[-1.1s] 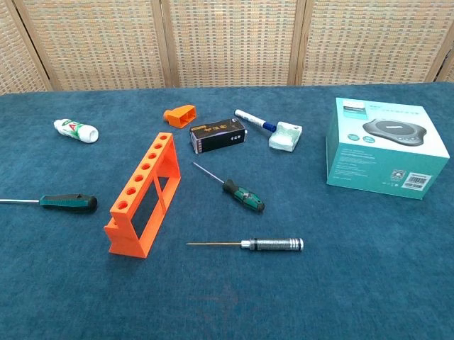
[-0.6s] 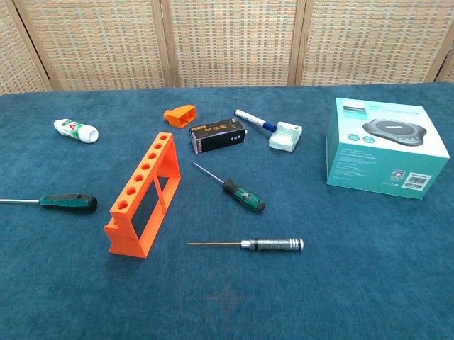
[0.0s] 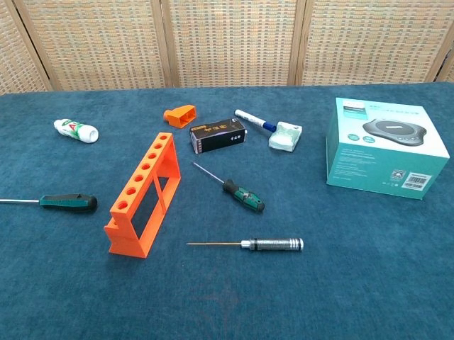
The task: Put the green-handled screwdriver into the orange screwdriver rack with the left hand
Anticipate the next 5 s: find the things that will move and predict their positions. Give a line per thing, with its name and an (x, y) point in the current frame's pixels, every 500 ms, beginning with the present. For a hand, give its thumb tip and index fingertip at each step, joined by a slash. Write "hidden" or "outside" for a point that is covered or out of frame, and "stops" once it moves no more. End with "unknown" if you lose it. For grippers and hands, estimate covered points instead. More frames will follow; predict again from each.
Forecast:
large green and black screwdriver: (51, 203) (51, 203) (51, 203) (51, 203) (51, 203) (51, 203) (50, 201) (61, 166) (78, 113) (98, 79) (133, 67)
left robot hand: outside outside (5, 168)/(18, 133) (40, 191)/(56, 157) (60, 210)/(74, 182) (68, 215)/(81, 188) (71, 212)/(77, 190) (74, 174)/(72, 148) (81, 112)/(68, 81) (101, 68)/(82, 38) (134, 46)/(115, 24)

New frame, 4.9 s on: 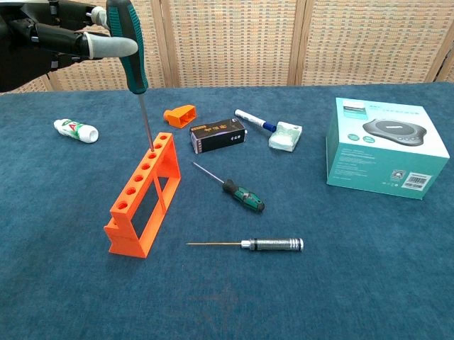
large green and black screwdriver: (134, 67) (125, 68) (127, 79) (127, 90) (129, 113) (133, 133) (137, 145) (139, 158) stops
left robot hand: (135, 47)/(117, 24) (125, 43)/(104, 21) (127, 57)/(107, 35) (128, 68)/(110, 45) (130, 93)/(113, 68) (132, 119)/(116, 91) (135, 132)/(120, 103) (135, 145)/(121, 116) (134, 141)/(128, 113) (125, 106)/(130, 82) (72, 42)/(79, 10)

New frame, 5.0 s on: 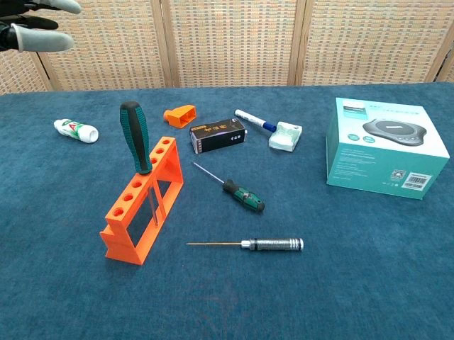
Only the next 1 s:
robot's left hand: (65, 9) outside outside

